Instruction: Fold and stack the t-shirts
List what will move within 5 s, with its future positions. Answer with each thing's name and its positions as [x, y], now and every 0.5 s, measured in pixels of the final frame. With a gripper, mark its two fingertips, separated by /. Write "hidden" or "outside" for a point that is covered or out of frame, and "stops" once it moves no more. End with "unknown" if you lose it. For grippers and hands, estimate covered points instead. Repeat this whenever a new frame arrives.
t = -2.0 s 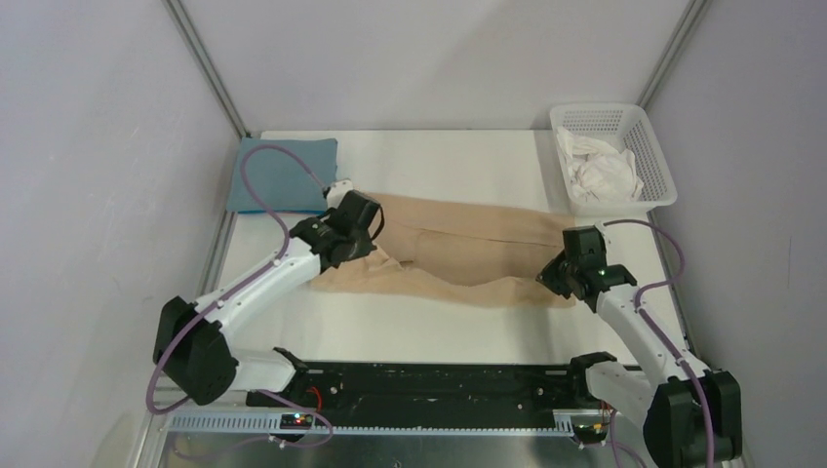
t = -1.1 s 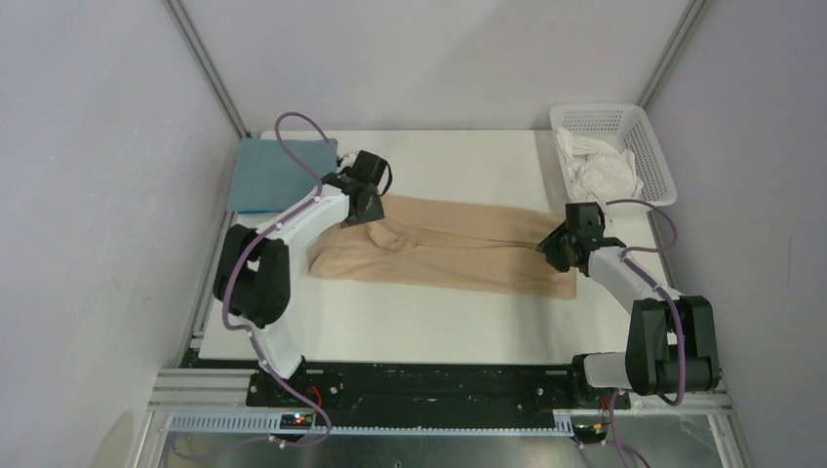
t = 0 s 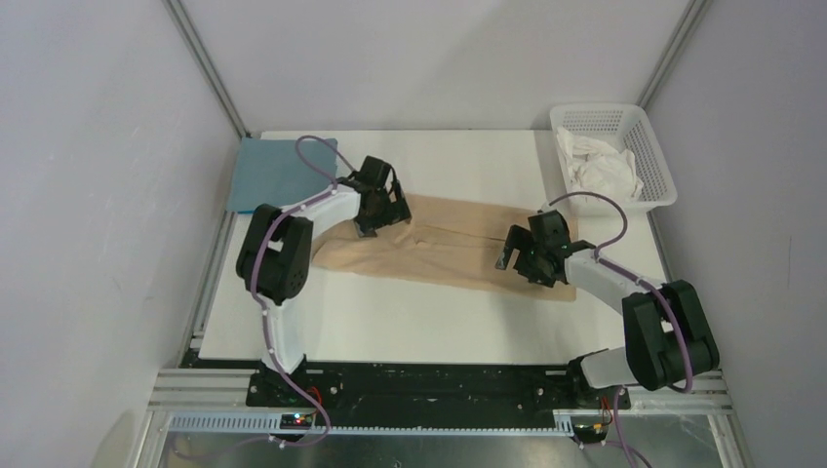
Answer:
tan t-shirt: [443, 246] [470, 255] [461, 265] [461, 265] [461, 265] [461, 265] [459, 263] [453, 238] [452, 224] [451, 216] [450, 215]
robot's left gripper: [379, 234]/[409, 222] [434, 187]/[459, 171] [449, 176]/[471, 159] [420, 180]/[451, 170] [404, 345]/[434, 366] [421, 370]/[433, 380] [424, 364]/[424, 364] [421, 315]/[421, 315] [417, 256]/[417, 256] [410, 233]/[410, 233] [395, 221]/[428, 221]
robot's right gripper: [497, 265]/[528, 278] [435, 318]/[464, 318] [413, 321]/[442, 316] [500, 314]/[534, 326] [512, 347]/[542, 359] [511, 362]/[528, 368] [508, 363]/[508, 363] [493, 320]/[493, 320] [491, 260]/[491, 260] [485, 228]/[485, 228] [477, 202]/[501, 221]

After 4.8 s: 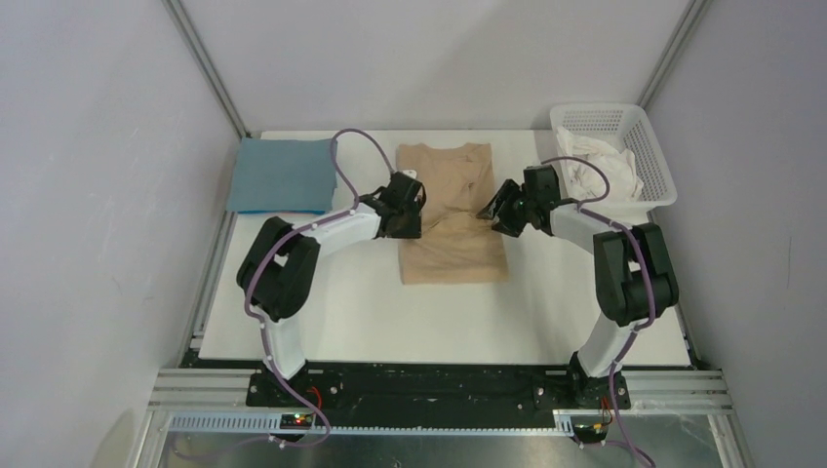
tan t-shirt: [450, 215] [450, 215] [450, 215] [450, 215] [448, 245] [445, 265] [442, 246] [442, 240] [443, 234] stops
robot's left gripper: [405, 232]/[418, 233] [380, 225]/[415, 223] [388, 277]/[413, 272] [413, 275]/[413, 275] [405, 314]/[405, 314] [407, 331]/[407, 331] [400, 277]/[400, 277] [394, 236]/[394, 236] [394, 215]/[394, 215] [371, 197]/[399, 183] [397, 206]/[427, 196]
robot's right gripper: [479, 215]/[492, 225] [488, 216]/[517, 233] [495, 270]/[518, 285] [494, 270]/[499, 274] [498, 310]/[498, 310] [504, 328]/[504, 328] [501, 266]/[501, 266] [493, 226]/[493, 226] [485, 200]/[485, 200] [472, 163]/[493, 180] [448, 185]/[469, 198]

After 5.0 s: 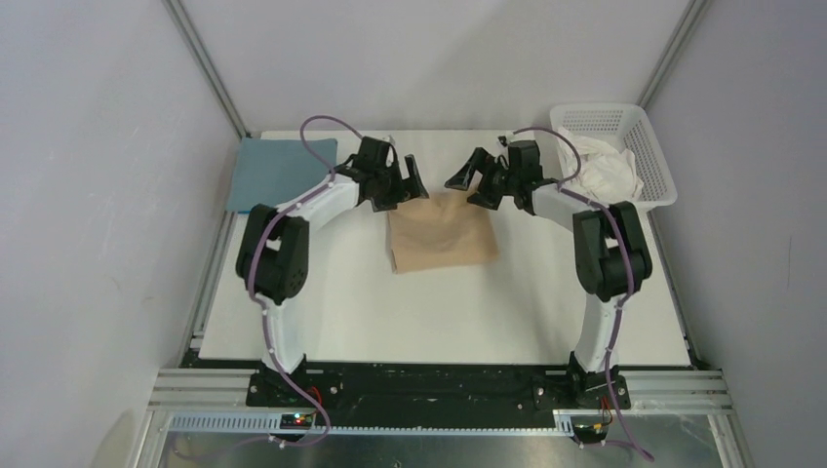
tan t-shirt: [443, 231] [445, 226] [446, 222] [446, 222] [452, 222] [430, 215] [375, 188] [334, 167] [314, 149] [306, 161] [298, 170]
robot's left gripper: [398, 206]/[427, 196] [391, 206]/[417, 190] [374, 190]/[404, 176] [383, 226]/[413, 216] [415, 216]/[423, 214] [399, 206]/[399, 206] [338, 158]/[338, 158] [315, 134]/[315, 134] [294, 104]/[294, 104] [287, 125]/[287, 125] [252, 149]/[263, 148]
robot's right gripper: [448, 184]/[468, 198] [457, 175]/[474, 195] [490, 168]/[513, 190] [521, 217]/[549, 239] [542, 224]/[570, 245] [546, 228]/[575, 250] [553, 229]/[583, 251] [556, 229]/[586, 252] stops

